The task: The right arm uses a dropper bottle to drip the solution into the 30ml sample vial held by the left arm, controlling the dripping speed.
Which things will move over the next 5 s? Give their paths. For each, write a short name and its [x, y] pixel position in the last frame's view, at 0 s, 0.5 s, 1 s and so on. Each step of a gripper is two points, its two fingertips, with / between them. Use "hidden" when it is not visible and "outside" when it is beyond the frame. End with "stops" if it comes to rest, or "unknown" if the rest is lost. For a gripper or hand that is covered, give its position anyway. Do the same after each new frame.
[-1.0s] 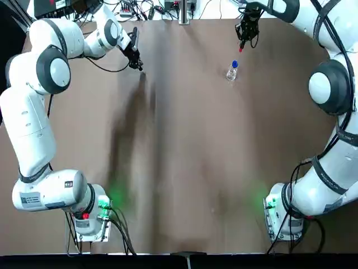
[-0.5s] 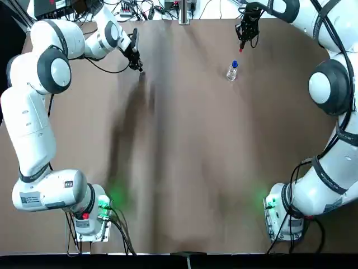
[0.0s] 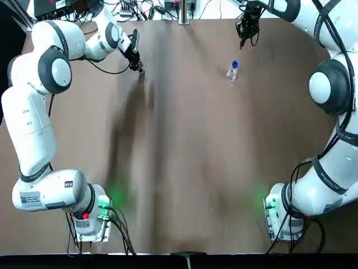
left gripper: [141, 72]/[143, 66] [140, 73]/[142, 62] [138, 72]/[141, 57] [134, 64]/[135, 51] [126, 50]/[125, 44] [114, 42]/[121, 39] [102, 34]/[117, 34] [96, 29]/[115, 31] outside outside outside

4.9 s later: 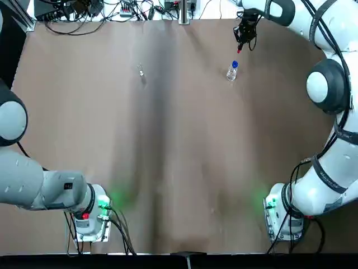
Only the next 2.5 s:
small red dropper cap: [239, 51] [238, 53] [237, 56] [237, 59] stops
right gripper: [238, 49]/[241, 50] [237, 51]/[239, 53] [240, 42]/[247, 44] [243, 33]/[256, 36] [253, 23]/[270, 26] [281, 12]/[302, 14]

